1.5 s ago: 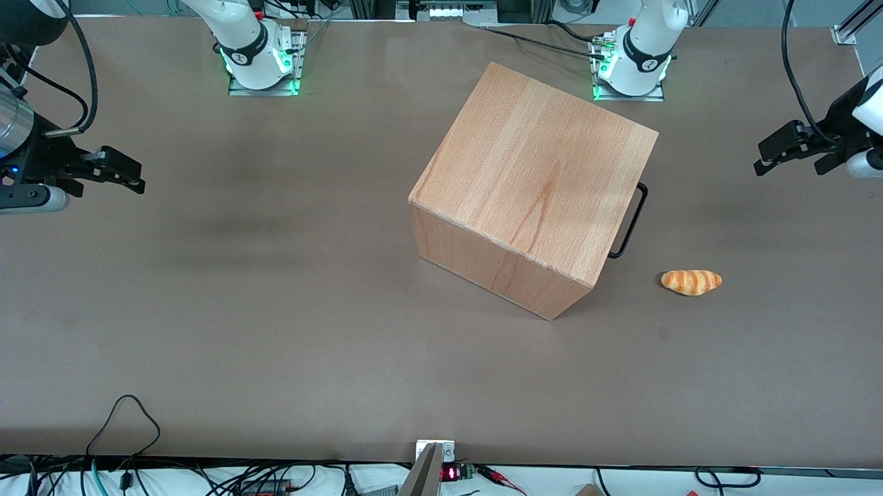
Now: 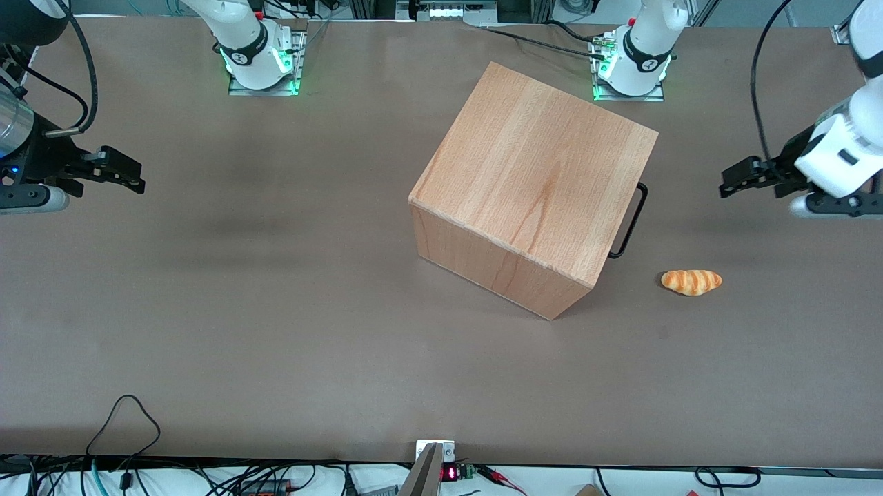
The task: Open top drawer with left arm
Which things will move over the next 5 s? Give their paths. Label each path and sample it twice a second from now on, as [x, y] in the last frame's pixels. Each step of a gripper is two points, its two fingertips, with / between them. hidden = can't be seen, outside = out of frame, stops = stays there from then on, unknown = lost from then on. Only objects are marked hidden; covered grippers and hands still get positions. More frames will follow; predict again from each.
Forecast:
wooden top drawer with black handle: [563, 203] [563, 203] [563, 203] [563, 203] [563, 203] [563, 203] [563, 203] [563, 203] [563, 203] [564, 203] [600, 219]
gripper: [722, 192]/[772, 192] [678, 197]/[723, 201] [655, 209]/[697, 218] [642, 215]/[681, 229] [635, 218]/[672, 232] [630, 219]/[667, 234] [627, 223]/[664, 237] [622, 228]/[658, 242] [619, 233]/[655, 248] [620, 234]/[656, 249] [655, 251]/[692, 261]

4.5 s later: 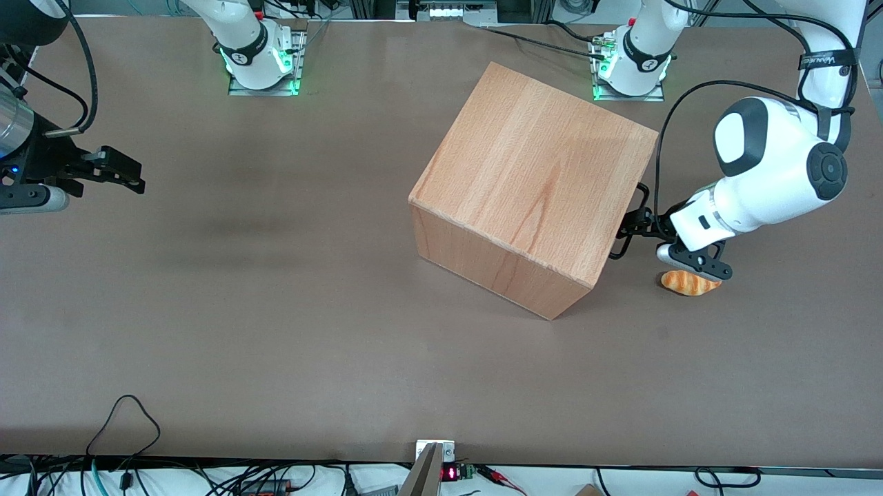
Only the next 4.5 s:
wooden top drawer with black handle: [564, 203] [603, 220] [647, 240] [667, 249] stops
gripper: [621, 235]/[657, 249] [659, 253]/[696, 262] [708, 275]/[746, 280] [729, 281]/[769, 286] [747, 268]/[790, 274] [780, 229]/[829, 235] [788, 175]/[841, 173] [800, 159]/[855, 153] stops

